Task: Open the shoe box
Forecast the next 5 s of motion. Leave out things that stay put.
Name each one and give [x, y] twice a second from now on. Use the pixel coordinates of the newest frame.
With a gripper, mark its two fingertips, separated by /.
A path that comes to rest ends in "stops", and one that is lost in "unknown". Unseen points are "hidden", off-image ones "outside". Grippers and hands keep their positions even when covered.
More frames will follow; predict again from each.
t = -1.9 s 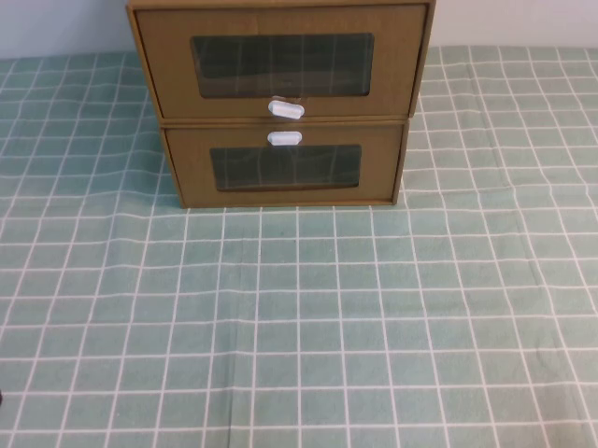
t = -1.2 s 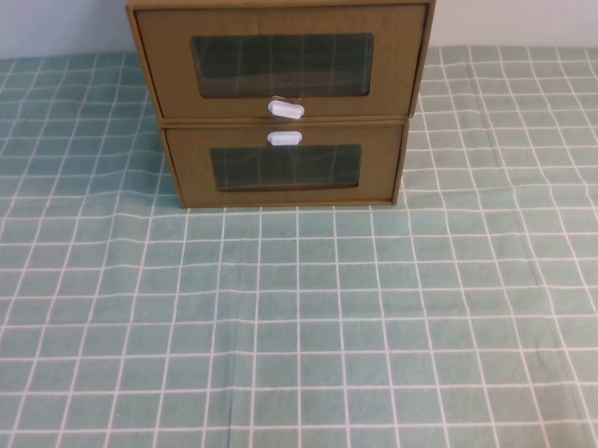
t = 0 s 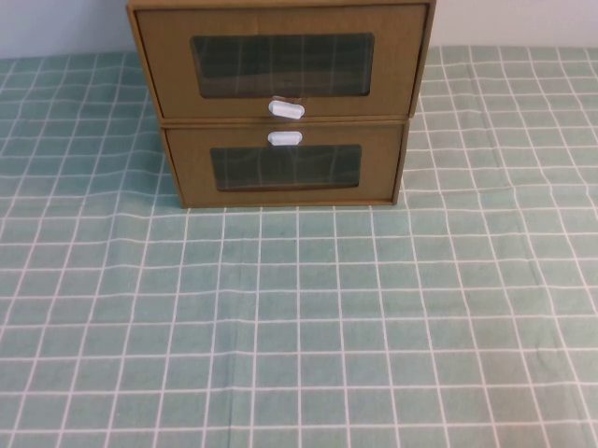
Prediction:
brown cardboard shoe box drawer: [282, 63] [282, 63] [282, 63] [282, 63] [282, 63] [282, 63] [284, 66] [285, 67] [286, 69] [287, 72] [288, 75]
right gripper: outside outside outside outside outside [391, 211]/[432, 149] [325, 184]/[344, 131] [288, 167]/[295, 122] [282, 147]/[285, 111] [284, 133]/[288, 101] [287, 132]/[294, 101]

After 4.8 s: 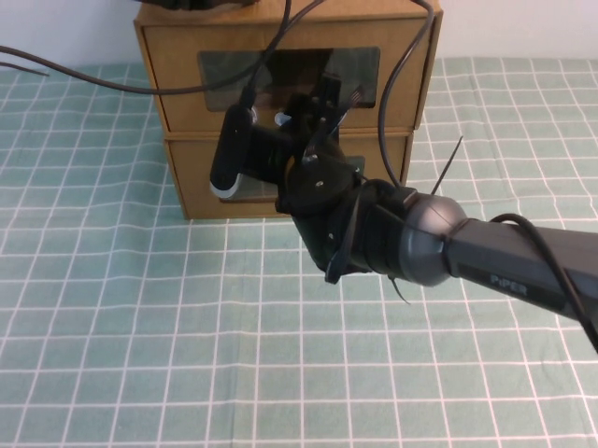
brown cardboard shoe box drawer: [288, 76] [288, 75] [289, 72] [290, 66] [289, 74] [288, 73] [288, 98] [288, 124] [287, 147] stops
right gripper: [289, 132]/[294, 98] [285, 133]/[293, 105] [281, 142]/[289, 119] [278, 166]/[284, 140] [287, 131]/[293, 103] [279, 123]/[284, 98] [279, 183]/[283, 158] [279, 243]/[282, 218] [267, 290]/[277, 259] [239, 302]/[262, 247] [211, 315]/[248, 234]

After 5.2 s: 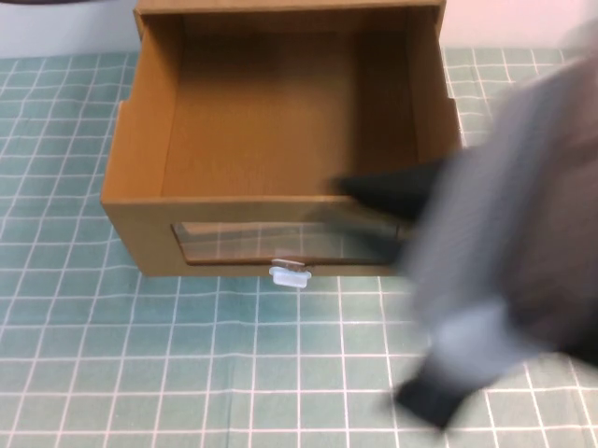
left gripper: outside outside outside outside outside [1, 402]/[12, 404] [5, 409]/[18, 412] stops

